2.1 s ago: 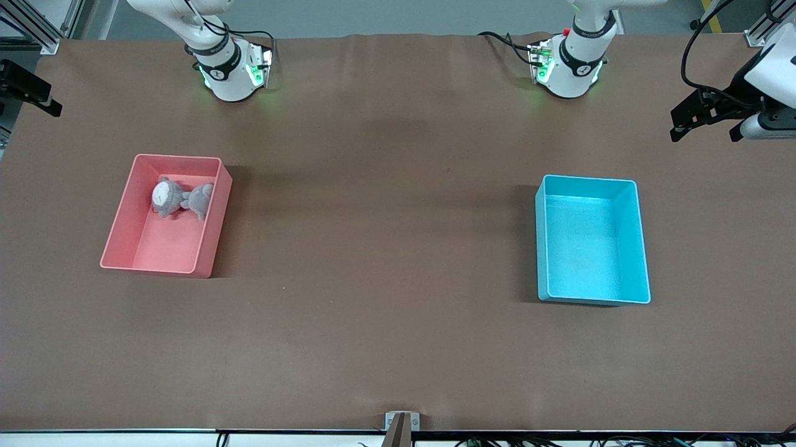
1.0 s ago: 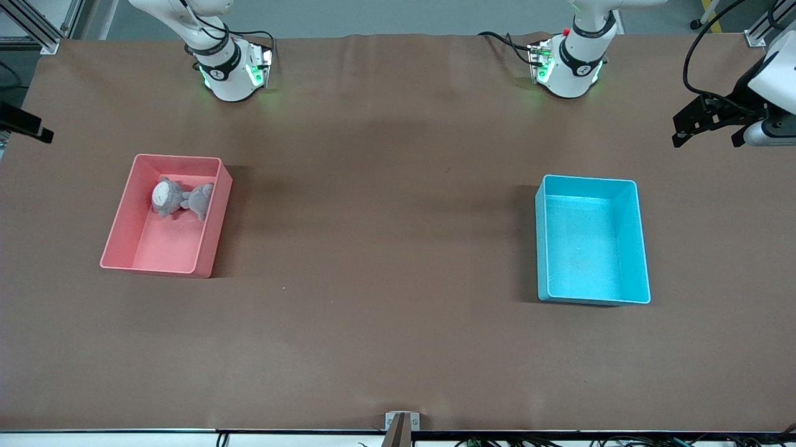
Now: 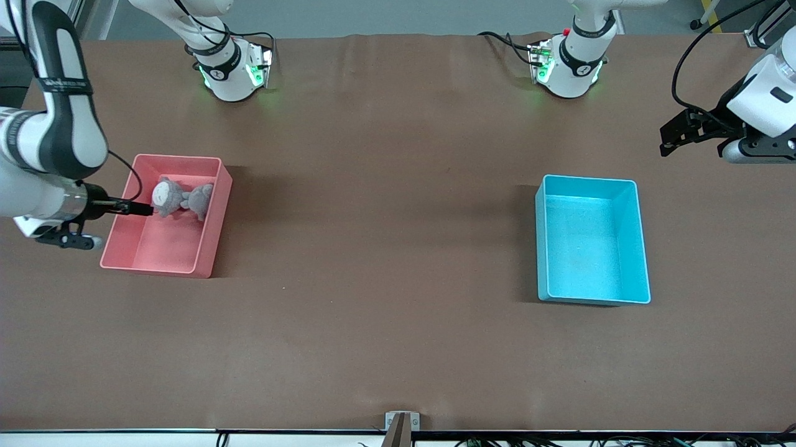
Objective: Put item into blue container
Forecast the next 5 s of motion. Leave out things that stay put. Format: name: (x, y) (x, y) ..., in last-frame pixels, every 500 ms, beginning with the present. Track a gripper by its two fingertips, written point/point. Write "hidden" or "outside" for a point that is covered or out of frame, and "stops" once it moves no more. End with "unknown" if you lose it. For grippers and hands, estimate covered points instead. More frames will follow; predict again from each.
grey and white plush toy: (168, 196) (168, 196) (169, 197) (170, 197) (169, 197) (169, 195) (242, 196) (328, 202) (349, 213) (371, 223) (384, 230)
robot's left gripper: (664, 153)/(717, 153) (662, 156)/(714, 156) (663, 156)/(716, 157) (663, 156)/(716, 157) (664, 156)/(716, 157) (665, 158)/(717, 158) (664, 160)/(717, 160) (650, 168)/(701, 169) (580, 198)/(625, 194) (490, 214)/(526, 200) (450, 219)/(478, 196)
robot's right gripper: (116, 206)/(150, 210) (137, 192)/(167, 199) (151, 191)/(177, 199) (162, 194)/(174, 198) (161, 194)/(168, 196) (147, 193)/(155, 197) (225, 192)/(232, 198) (337, 197)/(342, 204) (373, 211)/(377, 218) (385, 220)/(389, 229) (371, 210)/(385, 239)

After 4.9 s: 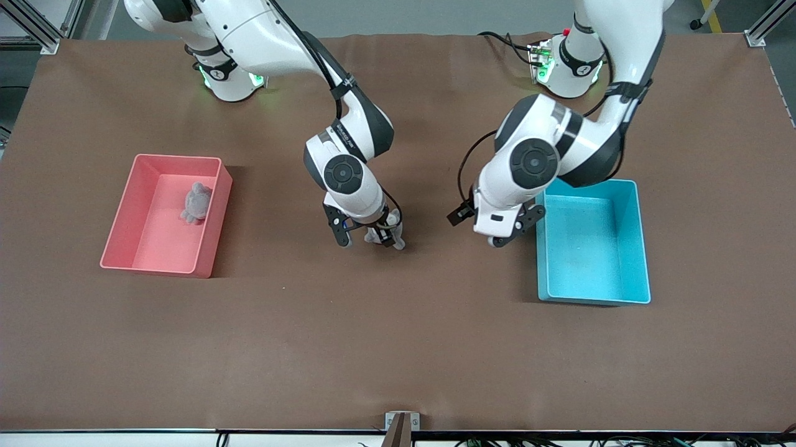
grey and white plush toy: (384, 230) (384, 230) (384, 230) (384, 230) (386, 230) (393, 237) (456, 240) (558, 244) (604, 241) (602, 260) (603, 267)
grey plush toy: (197, 202) (197, 202) hidden (197, 202) (197, 202) (197, 202) (197, 202) (193, 202) (155, 199) (201, 206) (299, 213)
robot's left gripper: (457, 217)/(487, 195) (426, 231)/(446, 204) (385, 231)/(400, 203) (380, 241)/(387, 211) (382, 237)/(388, 217) (383, 242)/(388, 231) (450, 240)/(456, 231) (553, 244)/(561, 236) (597, 239)/(606, 233) (596, 253)/(625, 236) (592, 254)/(628, 238)
robot's right gripper: (378, 213)/(389, 238) (315, 203)/(337, 232) (210, 205)/(240, 228) (132, 189)/(164, 204) (148, 184)/(172, 196) (180, 185)/(200, 199) (195, 192)/(209, 201) (200, 196)/(203, 199) (153, 191)/(157, 193) (198, 198)/(202, 201) (301, 205)/(304, 210)

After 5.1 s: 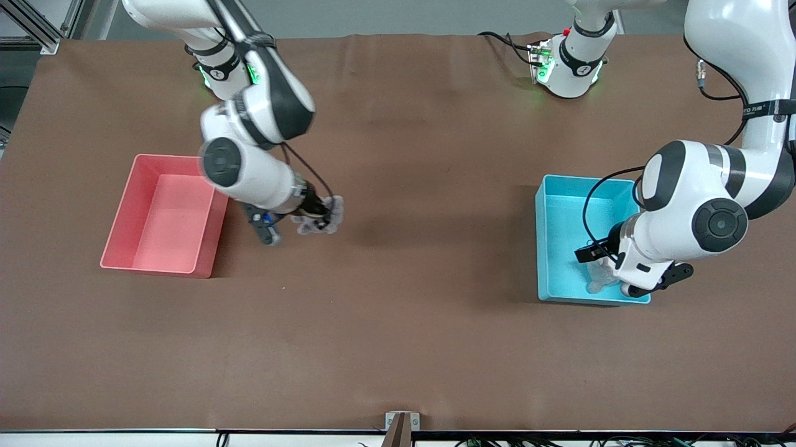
grey plush toy: (322, 215) (359, 222) (372, 226) (371, 227) (371, 228) (371, 228) (371, 228) (371, 229) (376, 238) (426, 245) (509, 239)
robot's left gripper: (584, 253)/(619, 238) (540, 247)/(574, 229) (486, 237)/(517, 215) (453, 241)/(478, 215) (421, 241)/(443, 213) (381, 238)/(400, 213) (368, 235)/(386, 211) (366, 236)/(382, 215) (370, 233)/(375, 227) (418, 253)/(423, 247) (524, 241)/(529, 237)
robot's right gripper: (323, 208)/(326, 212) (374, 217)/(376, 221) (384, 220)/(387, 225) (354, 212)/(369, 237) (257, 206)/(282, 232) (167, 204)/(200, 222) (78, 201)/(117, 209) (22, 191)/(68, 197) (19, 191)/(66, 197) (20, 182)/(67, 188) (27, 183)/(75, 187)

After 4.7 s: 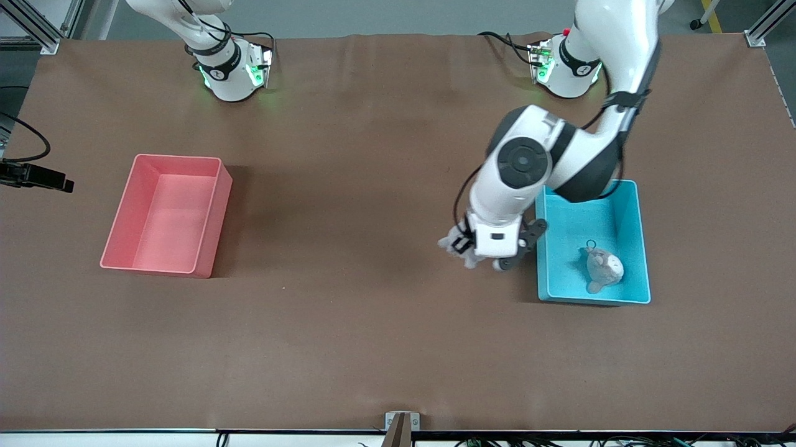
grey plush toy: (463, 245) (552, 233) (581, 219) stops
robot's left gripper: (468, 243)/(473, 239) (565, 236)/(570, 233) (583, 220)/(596, 214) (592, 229)/(629, 212) (632, 210)/(676, 189) (681, 180)/(736, 167) (692, 159)/(751, 153) (700, 139)/(756, 136) (680, 129)/(734, 128) (668, 128)/(722, 127) (672, 130)/(727, 128)
robot's right gripper: (22, 182)/(70, 187) (26, 183)/(74, 186) (11, 158)/(61, 160) outside/(51, 130) (4, 126)/(58, 126) (17, 118)/(68, 117) (25, 112)/(76, 111) (18, 108)/(71, 107) (11, 101)/(65, 102) (7, 100)/(62, 101) (1, 99)/(56, 101)

